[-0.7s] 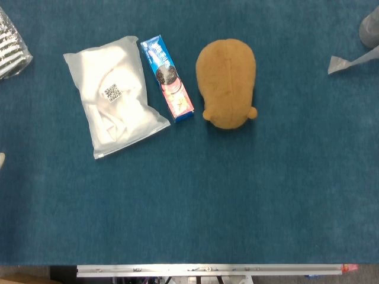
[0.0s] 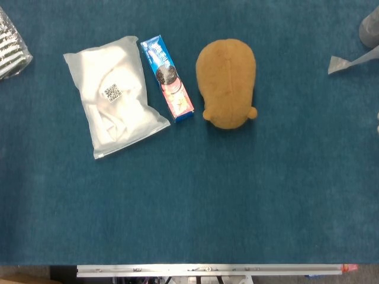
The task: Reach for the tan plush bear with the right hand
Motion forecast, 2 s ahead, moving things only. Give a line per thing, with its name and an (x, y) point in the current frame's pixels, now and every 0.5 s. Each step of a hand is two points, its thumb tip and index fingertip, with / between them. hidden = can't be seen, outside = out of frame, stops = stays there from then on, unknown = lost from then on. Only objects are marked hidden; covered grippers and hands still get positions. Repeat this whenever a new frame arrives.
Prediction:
black and silver robot hand: (378, 128)/(378, 118) (329, 127)/(330, 123) (266, 140)/(267, 136) (239, 151)/(240, 147) (237, 153)/(238, 149)

